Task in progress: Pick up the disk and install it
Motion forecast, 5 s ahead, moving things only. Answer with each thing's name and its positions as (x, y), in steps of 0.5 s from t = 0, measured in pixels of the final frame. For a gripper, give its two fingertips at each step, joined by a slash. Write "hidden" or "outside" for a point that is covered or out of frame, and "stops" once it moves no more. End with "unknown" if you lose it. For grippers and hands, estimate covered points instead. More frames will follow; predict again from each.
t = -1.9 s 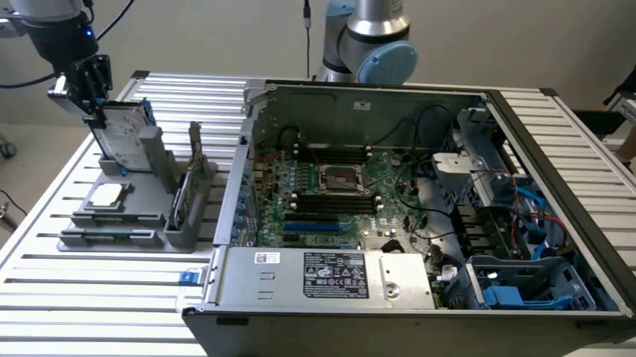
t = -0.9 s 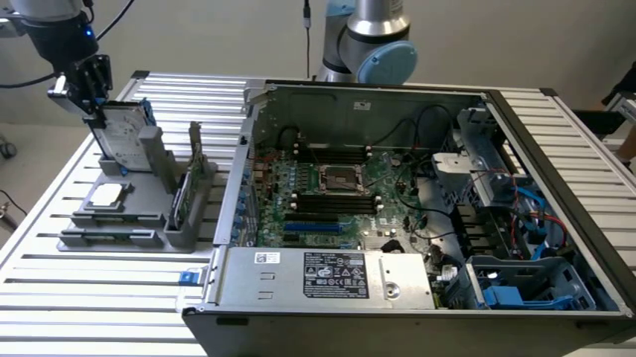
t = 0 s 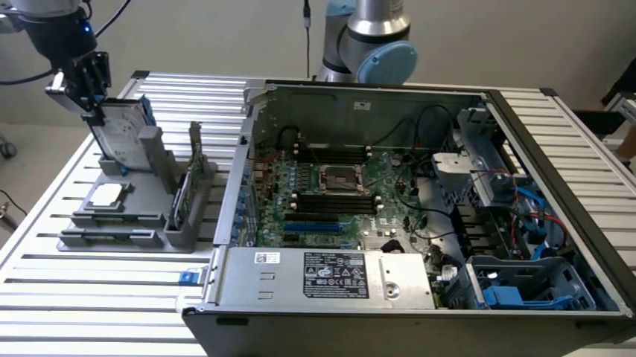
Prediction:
hard disk in blue caddy: (126, 135) (122, 127) (117, 118) (113, 107) (113, 95) (116, 83) (119, 71) (127, 59) (139, 47) (151, 35) (163, 30)
gripper: (107, 119)/(101, 127) (103, 113)/(98, 121) (98, 102)/(92, 110) (92, 90)/(85, 98) (86, 78)/(79, 86) (87, 65)/(80, 73) (93, 52)/(86, 59) (101, 38)/(94, 45) (111, 23)/(105, 30) (122, 9)/(116, 16) (135, 1)/(129, 8)

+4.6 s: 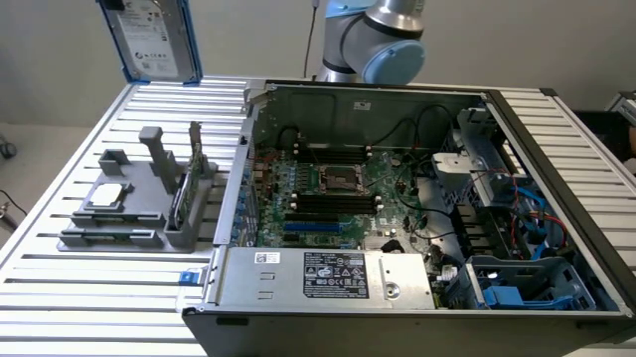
hard disk in blue caddy: (153, 33) (166, 29) (179, 25) (194, 24) (208, 24) (221, 27) (236, 30) (251, 33) (268, 36) (286, 38) (305, 40)
gripper: (125, 7)/(119, 14) outside/(132, 7) outside/(147, 3) outside/(162, 2) outside/(178, 2) outside/(190, 5) (209, 2)/(205, 9) (225, 5)/(222, 12) (243, 9)/(240, 16) (261, 12)/(259, 20) (280, 15)/(279, 23)

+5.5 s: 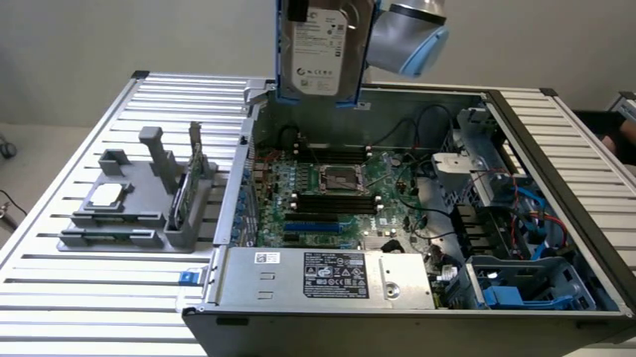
hard disk in blue caddy: (325, 43) (343, 44) (356, 47) (364, 51) (369, 54) (374, 57) (380, 61) (391, 62) (405, 60) (418, 59) (432, 59)
gripper: (299, 18)/(299, 26) (318, 20)/(319, 29) (332, 23)/(333, 31) (338, 26)/(340, 35) (343, 29)/(345, 38) (348, 33)/(350, 43) (353, 36)/(355, 47) (358, 40)/(361, 51) (368, 40)/(371, 51) (389, 32)/(393, 44) (402, 33)/(406, 45)

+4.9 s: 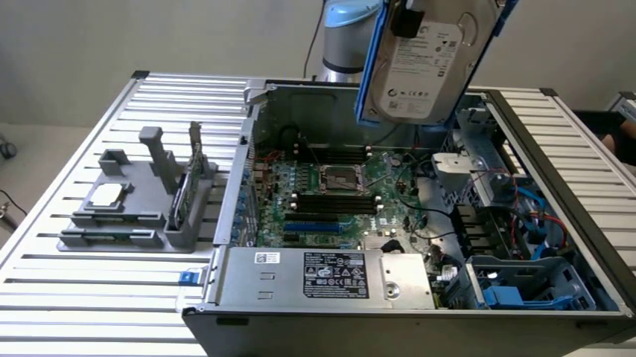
hard disk in blue caddy: (429, 58) (440, 64) (450, 70) (462, 77) (473, 83) (482, 90) (493, 98) (508, 104) (524, 109) (542, 114) (558, 120)
gripper: (400, 32)/(404, 44) (408, 37)/(414, 50) (418, 44)/(424, 57) (428, 51)/(435, 65) (437, 57)/(444, 72) (444, 64)/(452, 80) (456, 71)/(464, 87) (470, 77)/(480, 94) (486, 81)/(497, 99) (507, 86)/(519, 104) (524, 91)/(538, 109)

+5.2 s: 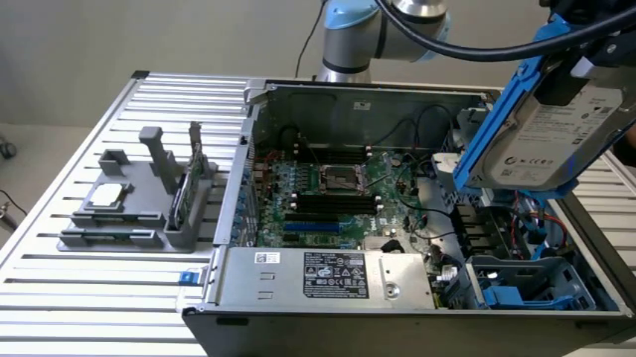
hard disk in blue caddy: (564, 122) (574, 131) (583, 140) (588, 150) (593, 159) (598, 166) (598, 169) (597, 173) (597, 177) (596, 180) (593, 189)
gripper: (531, 93)/(545, 112) (545, 100)/(559, 120) (553, 110)/(568, 130) (558, 120)/(574, 142) (564, 128)/(580, 151) (571, 134)/(587, 156) (572, 135)/(589, 158) (572, 135)/(589, 158) (570, 141)/(586, 164) (567, 148)/(582, 171) (564, 156)/(579, 178)

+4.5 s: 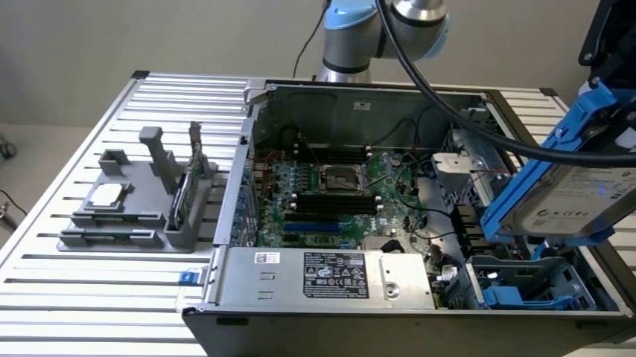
hard disk in blue caddy: (596, 180) (593, 189) (589, 197) (584, 205) (581, 211) (578, 216) (577, 217) (575, 221) (573, 224) (571, 227) (569, 230)
gripper: (567, 148)/(582, 171) (564, 156)/(579, 178) (563, 163)/(578, 186) (560, 171)/(574, 194) (556, 179)/(570, 201) (554, 184)/(567, 206) (554, 185)/(567, 207) (552, 190)/(565, 212) (551, 193)/(565, 215) (550, 196)/(563, 218) (548, 199)/(561, 220)

